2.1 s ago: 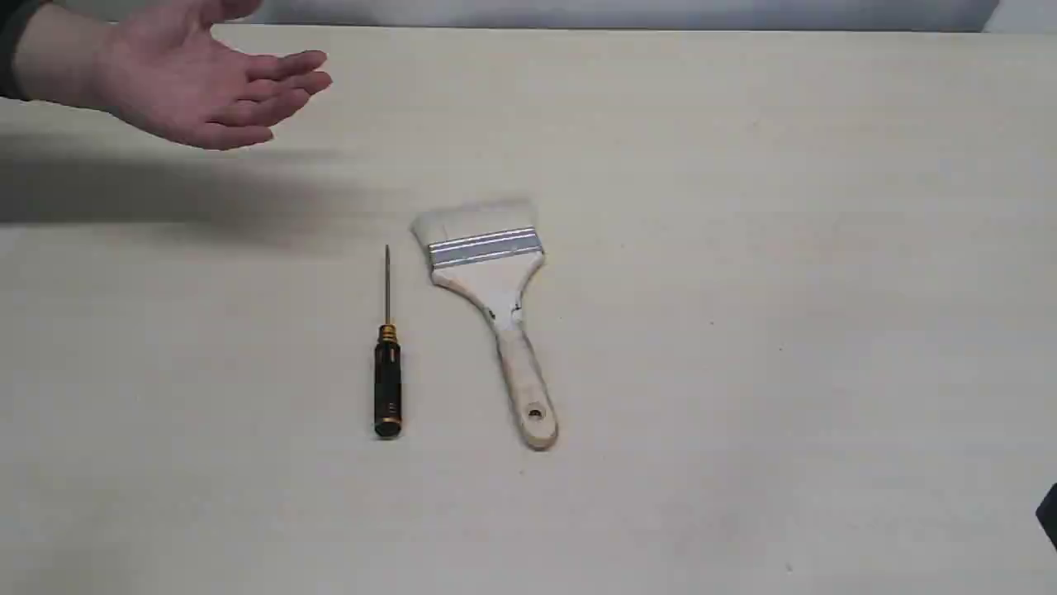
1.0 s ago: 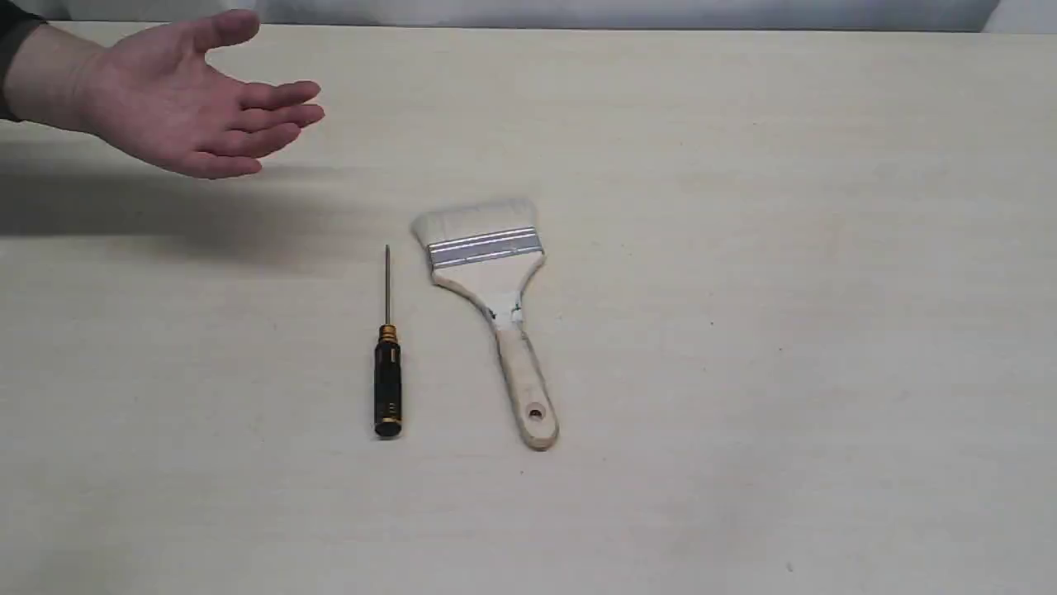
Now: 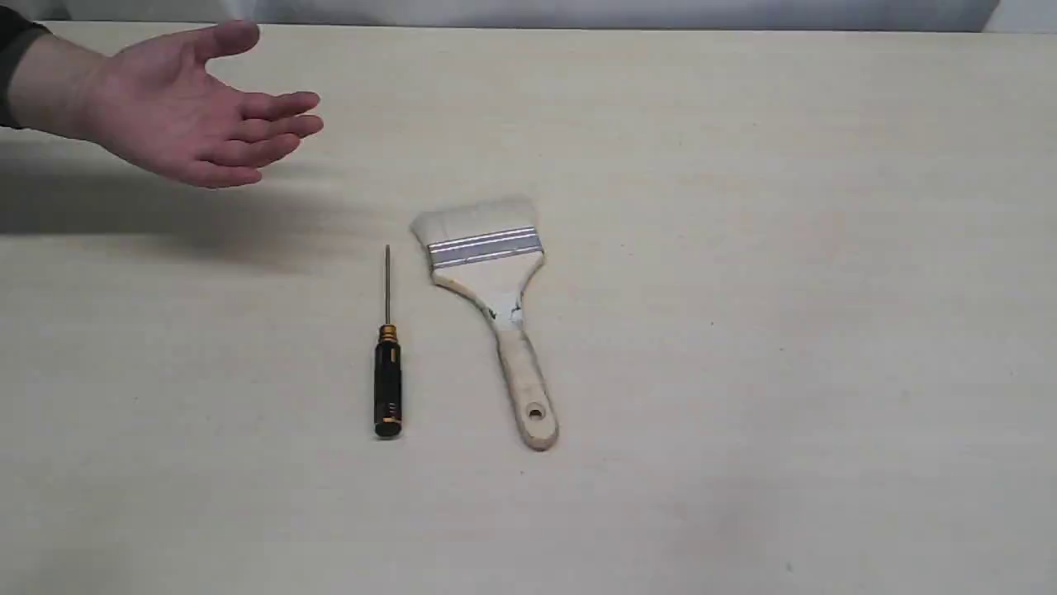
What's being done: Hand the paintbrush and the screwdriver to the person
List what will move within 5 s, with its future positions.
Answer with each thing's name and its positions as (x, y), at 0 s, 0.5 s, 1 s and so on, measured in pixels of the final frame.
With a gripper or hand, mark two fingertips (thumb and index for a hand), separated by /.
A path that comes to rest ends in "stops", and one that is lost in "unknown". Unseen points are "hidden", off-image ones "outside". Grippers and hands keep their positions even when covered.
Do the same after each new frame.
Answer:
wide wooden paintbrush: (494, 309) (494, 309) (494, 309) (494, 309) (494, 307) (476, 306) (477, 203) (306, 45) (194, 119) (111, 154) hidden
person's hand: (256, 33)/(317, 99) (256, 33)/(315, 101) (256, 31)/(317, 98) (261, 31)/(322, 98) (263, 35)/(324, 101) (261, 48)/(320, 116) (263, 45)/(322, 112) (264, 42)/(329, 116) (235, 64)/(297, 155) (170, 45)/(192, 175) outside
robot's right gripper: outside (1000, 65)/(1011, 35) (578, 58)/(662, 21) (500, 248)/(573, 217) (485, 346)/(549, 314) (482, 334)/(519, 315) (473, 234)/(514, 213) (254, 20)/(308, 9) (190, 170)/(246, 151) (231, 121)/(290, 99) (347, 204)/(403, 182)

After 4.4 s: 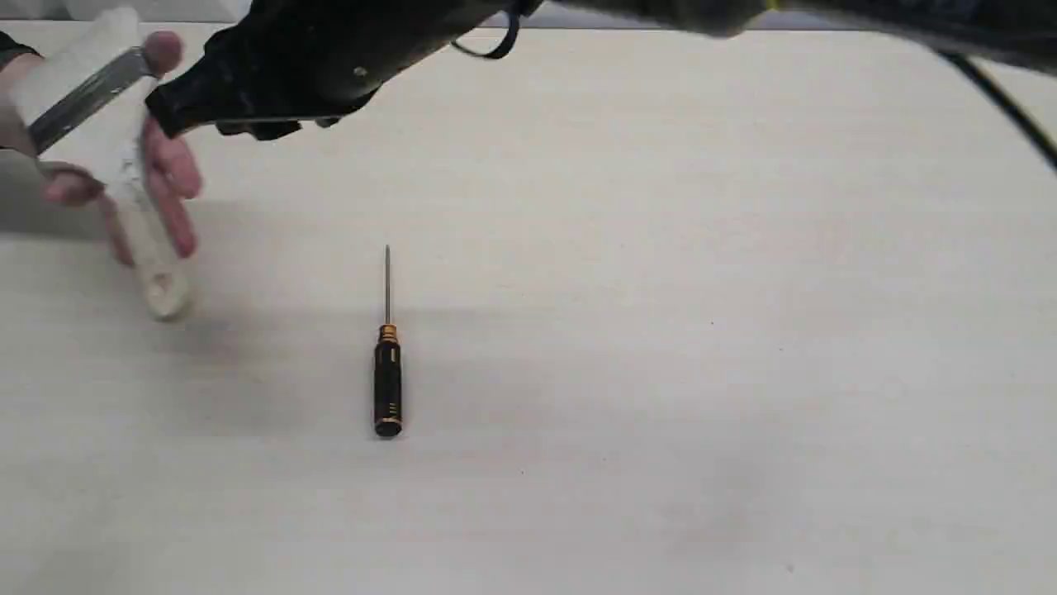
black and gold screwdriver: (388, 352) (388, 352) (388, 352) (396, 349) (386, 372) (314, 222) (256, 102) hidden hidden hidden hidden
person's hand: (170, 45)/(192, 175) outside outside (286, 23)/(339, 94) (297, 0)/(352, 68) (282, 15)/(343, 92) (269, 26)/(337, 111) outside outside outside outside
robot's right gripper: (199, 135)/(255, 113) (342, 182)/(400, 160) (359, 320)/(429, 288) (381, 368)/(411, 354) (364, 389)/(388, 370) (105, 52)/(142, 32) (222, 146)/(272, 120) outside outside (1020, 241)/(1026, 233) outside

